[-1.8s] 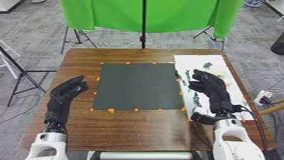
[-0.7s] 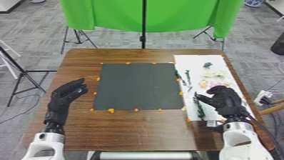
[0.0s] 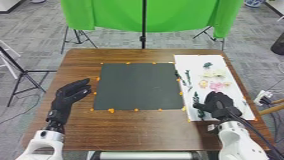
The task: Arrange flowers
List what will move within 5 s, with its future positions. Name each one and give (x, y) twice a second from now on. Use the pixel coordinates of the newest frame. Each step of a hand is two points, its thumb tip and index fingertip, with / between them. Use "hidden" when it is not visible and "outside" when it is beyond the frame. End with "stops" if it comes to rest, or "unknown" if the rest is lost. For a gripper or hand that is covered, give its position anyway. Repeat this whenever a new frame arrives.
leafy green sprig: (199, 105) (199, 107) (200, 109) (173, 96) (137, 94) (120, 97) (119, 97) (119, 98) (118, 98) (117, 98) (115, 98)
left robot hand: (91, 91)/(89, 79) (91, 91)/(89, 79) (91, 91)/(90, 79) (76, 88)/(73, 79) (73, 87)/(70, 78) (80, 85)/(78, 76) (84, 86)/(82, 77) (85, 89)/(83, 80) (86, 92)/(83, 82) stops
right robot hand: (193, 105)/(207, 96) (195, 107)/(204, 98) (197, 109)/(201, 100) (169, 91)/(174, 84) (134, 87)/(139, 79) (117, 89)/(122, 81) (117, 91)/(123, 83) (120, 95)/(128, 86) (122, 98)/(132, 88) (124, 94)/(133, 85) (126, 89)/(134, 81)

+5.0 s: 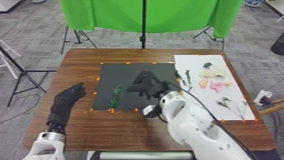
branched stem with green buds: (233, 107) (233, 107) (233, 107) (233, 102) (196, 98) (159, 94) (130, 91) (130, 94) (131, 96) stops
left robot hand: (86, 92)/(83, 83) (84, 96)/(81, 86) (87, 96)/(84, 86) (87, 96)/(84, 86) (89, 96)/(87, 86) (91, 95)/(89, 85) (93, 95)/(91, 85) stops
right robot hand: (126, 89)/(134, 81) (217, 87)/(225, 79) (230, 104)/(242, 94) (233, 101)/(238, 95) (196, 97)/(201, 91) (158, 93)/(163, 87) (128, 90)/(133, 84) (124, 94)/(132, 86) (122, 97)/(131, 89) (122, 100)/(131, 92) (122, 101)/(132, 94)

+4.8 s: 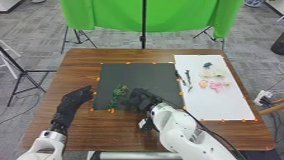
thin dark sprig: (180, 77) (180, 77) (180, 77) (180, 77) (180, 77) (180, 77) (180, 79) (177, 83) (164, 89) (158, 94) (158, 96)
slender green sprig: (189, 80) (189, 80) (189, 80) (189, 80) (189, 80) (189, 80) (189, 80) hidden (172, 89) (168, 94) (167, 98)
right robot hand: (121, 102)/(130, 95) (125, 99)/(135, 92) (129, 96)/(139, 90) (130, 96)/(139, 90) (174, 76)/(185, 67) (176, 81)/(186, 72) (179, 84)/(184, 75) (177, 83)/(181, 75) (164, 81)/(169, 73) (159, 85)/(164, 77) (157, 88)/(163, 80)

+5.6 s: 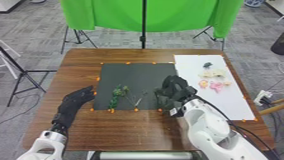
left robot hand: (95, 96)/(93, 86) (95, 96)/(93, 86) (95, 96)/(93, 86) (95, 96)/(93, 86) (95, 95)/(94, 85) (95, 95)/(94, 84) (93, 95)/(91, 84) (85, 93)/(82, 83) (69, 87)/(63, 77) (74, 86)/(67, 76) (76, 87)/(68, 76)
right robot hand: (155, 91)/(163, 84) (163, 96)/(173, 90) (155, 98)/(165, 92) (162, 88)/(170, 82) (168, 79)/(175, 72) (176, 72)/(182, 65) (189, 80)/(193, 73) (192, 82)/(195, 76) (143, 71)/(144, 64) (102, 79)/(100, 70) (101, 88)/(99, 78)

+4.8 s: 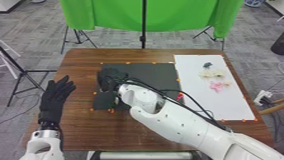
large pink flower: (217, 86) (217, 86) (217, 86) (217, 86) (217, 86) (216, 86) (215, 87) (206, 84) (169, 66) (124, 70) (111, 76)
right robot hand: (101, 88)/(99, 79) (101, 87)/(99, 77) (102, 86)/(100, 76) (113, 85)/(113, 74) (170, 80)/(174, 69) (215, 78)/(223, 69) (213, 88)/(220, 80) (207, 84)/(211, 77) (172, 66)/(175, 60) (126, 69)/(127, 62) (112, 75)/(111, 67)

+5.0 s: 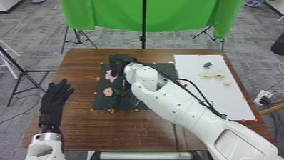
large pink flower: (111, 76) (116, 79) (119, 83) stops
small pale peach flower: (227, 84) (227, 84) (227, 84) (227, 84) hidden hidden hidden hidden hidden (142, 73) hidden
left robot hand: (74, 89)/(66, 79) (75, 90)/(67, 79) (75, 91)/(67, 79) (73, 92)/(63, 81) (75, 94)/(65, 82) (76, 95)/(68, 83) (78, 96)/(69, 84) (78, 96)/(70, 84) (78, 96)/(70, 84) (78, 96)/(70, 84) (80, 94)/(72, 82)
right robot hand: (112, 75)/(111, 67) (118, 77)/(116, 70) (121, 79)/(119, 68) (137, 59)/(140, 48) (196, 76)/(201, 68) (220, 90)/(225, 82) (222, 88)/(224, 80) (216, 83)/(217, 76) (206, 75)/(208, 69) (157, 73)/(157, 66) (125, 82)/(123, 75)

